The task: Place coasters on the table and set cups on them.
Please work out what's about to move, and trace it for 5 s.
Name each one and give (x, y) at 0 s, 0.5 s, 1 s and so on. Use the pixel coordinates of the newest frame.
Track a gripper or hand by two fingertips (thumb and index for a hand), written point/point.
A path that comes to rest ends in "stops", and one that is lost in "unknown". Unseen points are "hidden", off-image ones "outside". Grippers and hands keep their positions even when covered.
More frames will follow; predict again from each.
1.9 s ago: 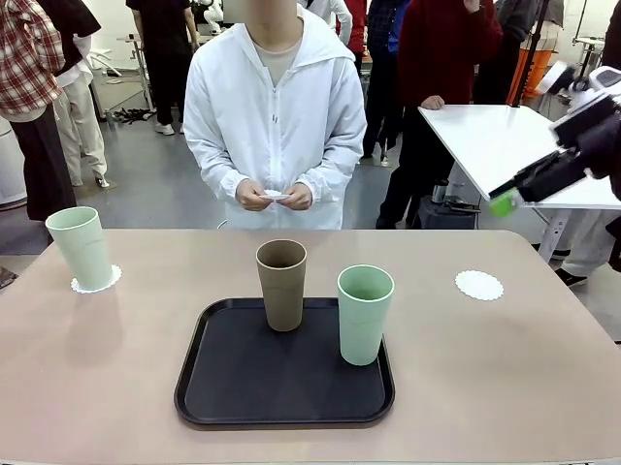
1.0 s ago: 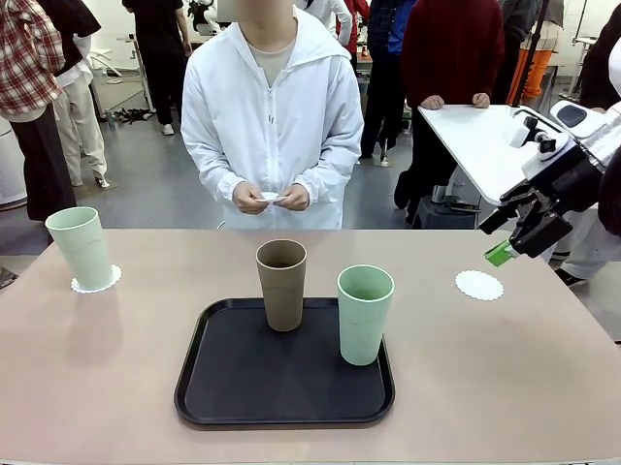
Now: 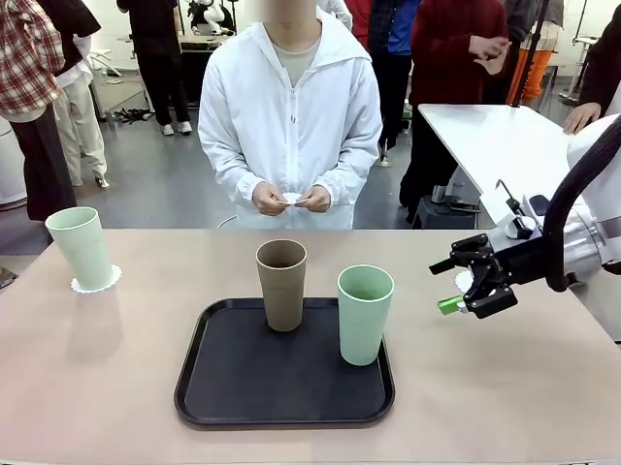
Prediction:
robot's right gripper: (431, 273)/(439, 308) (425, 282)/(437, 318) (425, 281)/(435, 317) (403, 287)/(412, 323) (384, 296)/(395, 332) (377, 301)/(389, 337) (370, 302)/(382, 338) (358, 297)/(368, 332) (351, 300)/(362, 335) (342, 308)/(355, 343) (336, 321)/(339, 330)

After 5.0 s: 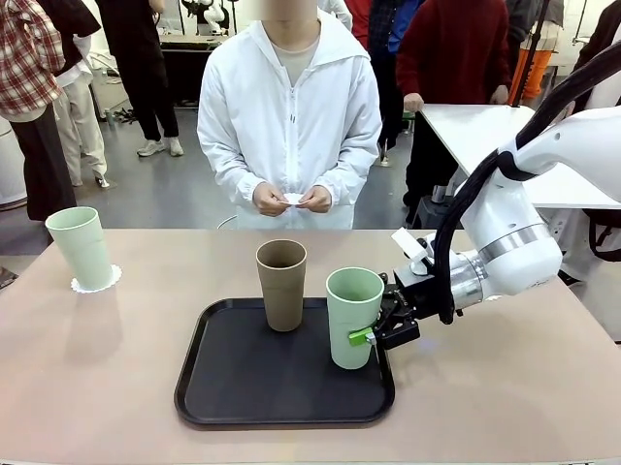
light green cup: (353, 316) (395, 245) (421, 201) (424, 193) (428, 191) (501, 175) (507, 171) (509, 169) (508, 183) (508, 206) (504, 227)
robot's right gripper: (336, 321)/(339, 330) (361, 270)/(371, 297) (405, 189)/(415, 213) (404, 192)/(414, 215) (411, 188)/(420, 210) (485, 172)/(490, 189) (493, 166)/(497, 181) (493, 166)/(497, 181) (492, 170)/(496, 185) (493, 206)/(500, 220) (487, 224)/(496, 240)

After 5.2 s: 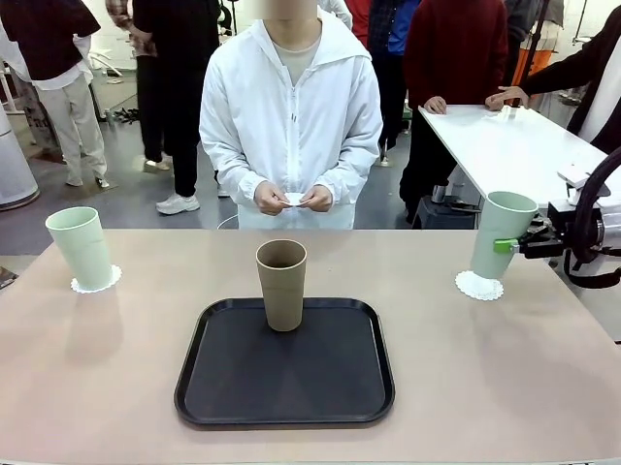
light green cup: (502, 233) (499, 238) (496, 243) (491, 249) stops
robot's right gripper: (485, 229)/(493, 246) (482, 235)/(491, 253) (480, 237)/(488, 256) (475, 243)/(483, 262) (475, 244)/(483, 262) (476, 246)/(483, 265) (478, 248)/(487, 268) (485, 258)/(494, 276) (503, 265)/(511, 281) (563, 250)/(554, 258) (586, 224)/(561, 228)

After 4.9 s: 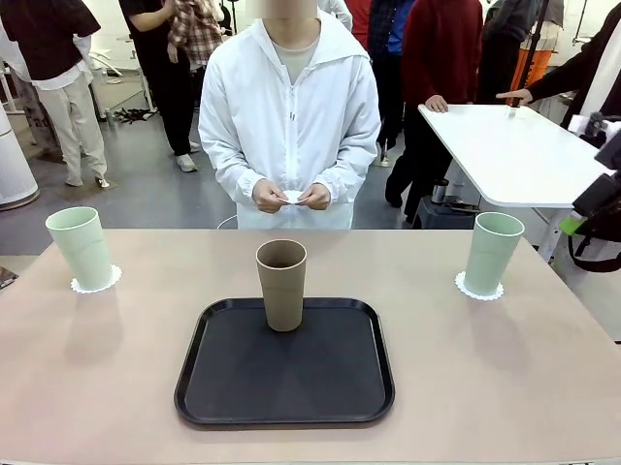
white paper coaster: (292, 198) (294, 198) (295, 198) (295, 198) (295, 198) (294, 197) (295, 196) (296, 196) (296, 208) (295, 229) (294, 250)
hand on the left: (287, 199)/(288, 203) (288, 199)/(289, 203) (289, 199)/(290, 203) (289, 199)/(290, 203) (289, 199)/(290, 203) (289, 198)/(290, 203) (290, 198)/(292, 202) (291, 197)/(293, 202) (291, 194)/(294, 201) (292, 191)/(295, 199) (292, 187)/(296, 198)
hand on the right: (299, 199)/(296, 203) (300, 199)/(297, 203) (301, 199)/(298, 203) (301, 199)/(298, 203) (301, 199)/(298, 203) (300, 198)/(297, 203) (301, 197)/(298, 202) (302, 197)/(300, 202) (303, 207)/(301, 214) (303, 225)/(303, 233) (303, 243)/(305, 252)
robot's right gripper: (588, 229)/(565, 232) (588, 209)/(553, 219) (584, 207)/(548, 215) (584, 207)/(548, 215) (583, 207)/(547, 215) (590, 212)/(555, 208) (613, 212)/(603, 175) (609, 238)/(614, 198) (604, 246)/(613, 206) (595, 256)/(607, 217) (594, 257)/(606, 218)

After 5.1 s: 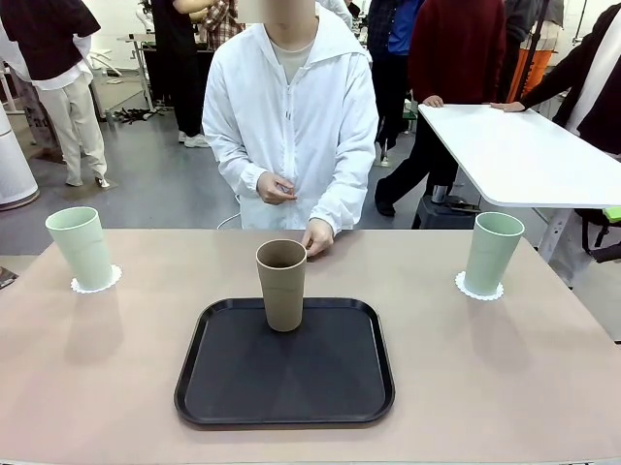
hand on the left: (292, 186)/(296, 198) (291, 187)/(295, 198) (289, 191)/(293, 203) (284, 193)/(288, 206) (277, 195)/(280, 206) (265, 220)/(261, 231) outside outside outside outside outside
hand on the right: (303, 247)/(306, 256) (301, 245)/(306, 251) (287, 215)/(285, 229) (273, 197)/(267, 216) (265, 198)/(259, 215) (294, 221)/(297, 234) outside outside outside outside outside
robot's right gripper: (594, 257)/(606, 218) (594, 257)/(606, 218) (594, 257)/(606, 218) (594, 257)/(606, 218) (594, 256)/(606, 217) (546, 179)/(550, 148) (437, 179)/(428, 180) (398, 232)/(392, 251) (393, 255)/(390, 276) (392, 251)/(390, 273) (345, 241)/(346, 273)

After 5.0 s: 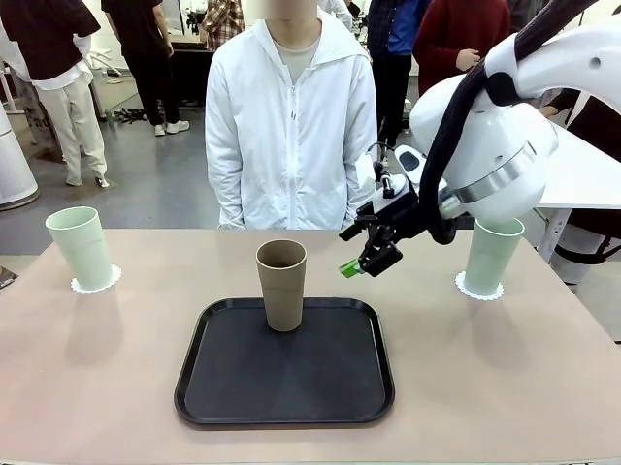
robot's right gripper: (345, 241)/(346, 273) (342, 247)/(343, 278) (336, 264)/(339, 295) (336, 263)/(339, 294) (333, 259)/(335, 288) (319, 269)/(320, 298) (312, 272)/(313, 302) (300, 275)/(302, 305) (289, 278)/(292, 308) (281, 280)/(284, 310) (275, 289)/(277, 307)

